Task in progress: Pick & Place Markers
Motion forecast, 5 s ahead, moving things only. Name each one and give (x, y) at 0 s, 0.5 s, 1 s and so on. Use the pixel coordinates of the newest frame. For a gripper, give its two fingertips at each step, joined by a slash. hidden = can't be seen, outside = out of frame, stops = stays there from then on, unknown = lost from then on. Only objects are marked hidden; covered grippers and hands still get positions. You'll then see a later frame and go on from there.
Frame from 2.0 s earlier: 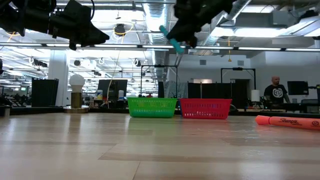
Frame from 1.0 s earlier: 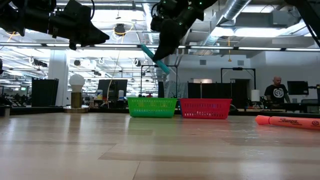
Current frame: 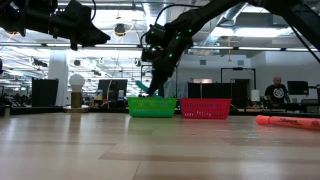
teal marker: (149, 93) (150, 97) (151, 101) (151, 106) (151, 111) stops
orange Sharpie marker: (293, 122) (293, 122) (293, 122) (293, 122) (293, 122) (293, 122) (293, 122) (293, 122) (293, 122) (295, 122) (287, 92)
robot's right gripper: (149, 94)/(149, 94) (150, 100)/(150, 100) (152, 101)/(152, 101) (155, 85)/(155, 86) (204, 46)/(205, 51) (243, 58)/(243, 64) (276, 89)/(278, 94) (289, 107)/(293, 111) (302, 124)/(308, 126) (307, 130)/(311, 130) (299, 104)/(301, 106)

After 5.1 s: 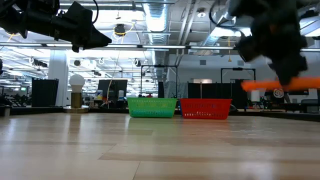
orange Sharpie marker: (285, 84) (246, 62) (206, 41) (181, 41) (165, 56) (154, 67) (151, 83) (152, 101) (154, 106) (155, 109) (155, 110)
robot's right gripper: (287, 87)/(289, 90) (221, 19)/(221, 25) (199, 25)/(199, 30) (174, 47)/(175, 50) (160, 64)/(160, 64) (156, 73)/(156, 73) (152, 91)/(152, 91) (157, 107)/(157, 107) (160, 107)/(160, 107) stops

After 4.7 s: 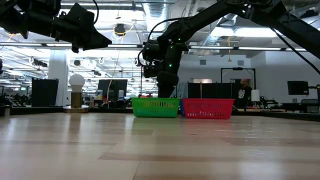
robot's left gripper: (110, 45)/(112, 43) (110, 45)/(112, 43) (110, 45)/(112, 43) (110, 45)/(112, 42) (110, 44)/(112, 42) (107, 38)/(109, 35) (103, 38)/(103, 34) (102, 39)/(102, 35) (102, 37)/(102, 32) (102, 36)/(102, 31) (103, 32)/(102, 26)
robot's right gripper: (161, 107)/(161, 107) (160, 107)/(160, 107) (161, 107)/(161, 107) (156, 85)/(156, 86) (151, 70)/(152, 71) (146, 64)/(146, 67) (144, 59)/(144, 62) (164, 22)/(165, 25) (184, 22)/(184, 25) (221, 29)/(221, 33) (243, 28)/(242, 33)

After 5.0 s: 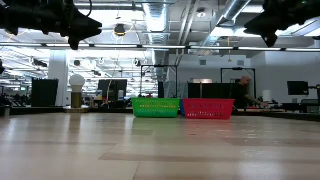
robot's left gripper: (103, 32)/(102, 26) (103, 17)/(101, 11) (101, 29)/(99, 24) (100, 31)/(98, 25) (105, 40)/(104, 35) (105, 39)/(104, 34) (100, 22)/(97, 16) (89, 27)/(85, 21) (80, 36)/(74, 30) (82, 48)/(76, 42) (82, 55)/(77, 49)
robot's right gripper: (243, 28)/(242, 33) (245, 40)/(244, 45) (250, 39)/(249, 44) (249, 44)/(248, 49) (249, 46)/(248, 50) (250, 49)/(248, 53) stops

